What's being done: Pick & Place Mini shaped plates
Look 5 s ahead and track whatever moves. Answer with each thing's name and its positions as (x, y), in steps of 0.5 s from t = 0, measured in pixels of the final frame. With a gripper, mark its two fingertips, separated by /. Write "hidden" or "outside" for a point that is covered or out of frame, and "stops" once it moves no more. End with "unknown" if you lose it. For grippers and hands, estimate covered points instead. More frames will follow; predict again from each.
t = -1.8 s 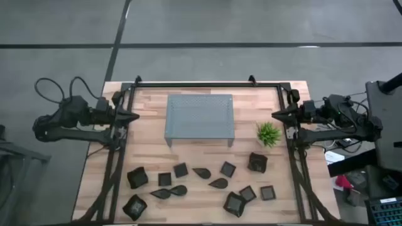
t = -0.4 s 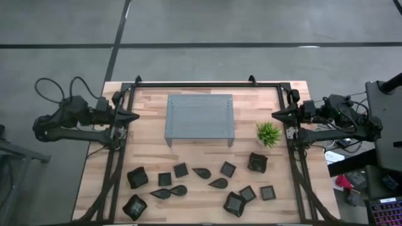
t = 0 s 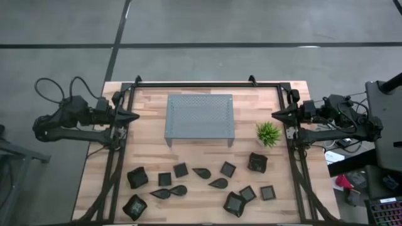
robot's right gripper: (271, 117)/(270, 115) (271, 117)/(271, 115) (271, 117)/(270, 115) (271, 116)/(271, 115) (268, 126)/(267, 125) (262, 162)/(262, 162) (273, 186)/(273, 186) (270, 198)/(270, 198) (270, 204)/(270, 199) (271, 205)/(271, 201) (270, 202)/(270, 198)

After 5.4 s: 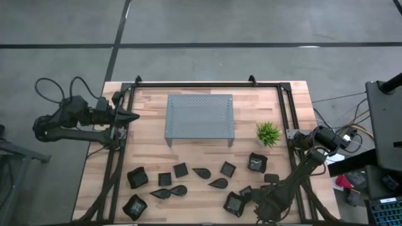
small black square plate: (268, 192) (265, 191) (262, 189) (255, 178) (238, 145) (223, 116) (220, 105) (217, 108) stops
robot's right gripper: (270, 200)/(270, 197) (270, 199)/(270, 197) (270, 197)/(270, 197) (257, 190)/(257, 190) (235, 154)/(235, 154) (225, 120)/(225, 120) (221, 112)/(221, 112) (220, 113)/(220, 113) stops

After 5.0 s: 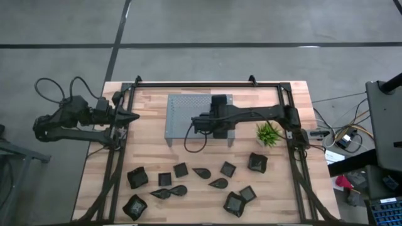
robot's right gripper: (218, 115)/(218, 111) (218, 124)/(219, 120) (228, 151)/(228, 149) (234, 166)/(235, 164) (233, 170)/(233, 168) (228, 175)/(228, 173) (225, 176)/(227, 171) (224, 177)/(225, 173) (226, 178)/(227, 173) stops

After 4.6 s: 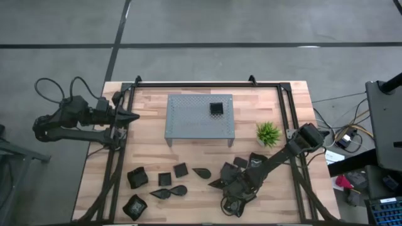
small black square plate: (228, 169) (227, 170) (226, 171) (221, 158) (215, 144) (211, 132) (213, 122) (215, 113) (216, 105) stops
robot's right gripper: (227, 180)/(228, 176) (227, 179)/(227, 177) (227, 177)/(227, 177) (221, 176)/(221, 175) (216, 157)/(216, 157) (215, 134)/(215, 134) (217, 119)/(217, 119) (219, 112)/(219, 112) stops

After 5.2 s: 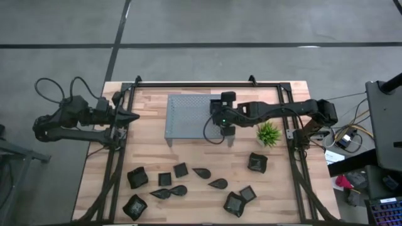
robot's right gripper: (218, 111)/(218, 111) (219, 113)/(219, 110) (219, 122)/(219, 119) (224, 141)/(224, 138) (226, 153)/(226, 151) (226, 157)/(226, 155) (228, 167)/(228, 165) (234, 175)/(234, 173) (236, 182)/(236, 180) (236, 186)/(236, 183) (233, 187)/(233, 183)

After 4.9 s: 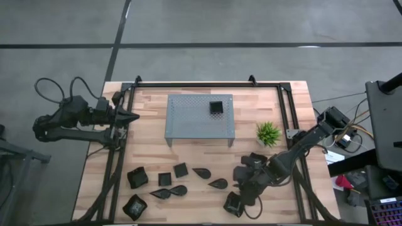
robot's right gripper: (233, 187)/(234, 182) (236, 198)/(235, 194) (236, 205)/(236, 202) (246, 205)/(247, 202) (254, 197)/(255, 194) (256, 193)/(258, 191) (253, 191)/(255, 189) (251, 192)/(253, 190) stops

